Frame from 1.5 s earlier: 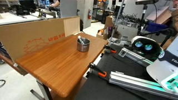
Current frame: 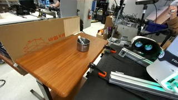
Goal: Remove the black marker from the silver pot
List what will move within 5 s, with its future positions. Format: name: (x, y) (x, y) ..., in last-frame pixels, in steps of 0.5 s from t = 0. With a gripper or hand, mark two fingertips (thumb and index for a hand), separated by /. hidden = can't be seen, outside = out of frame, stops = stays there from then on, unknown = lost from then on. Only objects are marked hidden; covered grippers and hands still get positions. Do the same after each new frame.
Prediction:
black and white marker: (83, 42) (83, 42) (83, 42) (83, 42) (83, 42) (83, 42) (83, 42) (83, 42) (82, 40) (80, 34) (83, 26)
operator's hand: (170, 7)/(173, 6) (167, 9)/(170, 8) (165, 9)/(168, 9) (164, 10)/(167, 10) (163, 10)/(167, 10) (163, 11)/(166, 11) (162, 11)/(165, 11) (162, 10)/(166, 10) (164, 5)/(168, 4) (165, 1)/(169, 1) (162, 4)/(166, 4)
gripper: (103, 17)/(96, 18) (96, 21)/(88, 20) (92, 26)/(84, 26) (88, 31)/(80, 32) (85, 34)/(77, 36) (84, 35)/(77, 37) (82, 38)/(78, 38) (81, 38)/(79, 38) (80, 36)/(78, 37) (77, 29)/(75, 29) (81, 20)/(79, 20)

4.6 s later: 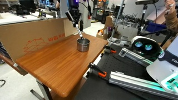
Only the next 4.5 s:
black and white marker: (80, 32) (84, 25) (90, 29) (90, 37) (92, 40) stops
operator's hand: (165, 1)/(169, 0) (161, 6)/(164, 5) (155, 14)/(158, 14) (151, 19)/(153, 19) (150, 22)/(152, 22) (150, 21)/(152, 22) (153, 18)/(155, 18) (158, 11)/(161, 11) (163, 5)/(167, 5) outside
gripper: (77, 27)/(75, 27) (82, 20)/(80, 20) (88, 24)/(87, 24) (89, 33)/(87, 33) (89, 37)/(88, 38) (90, 38)/(87, 39) (91, 35)/(84, 37) (88, 31)/(81, 33) (83, 20)/(75, 21) (84, 19)/(76, 21)

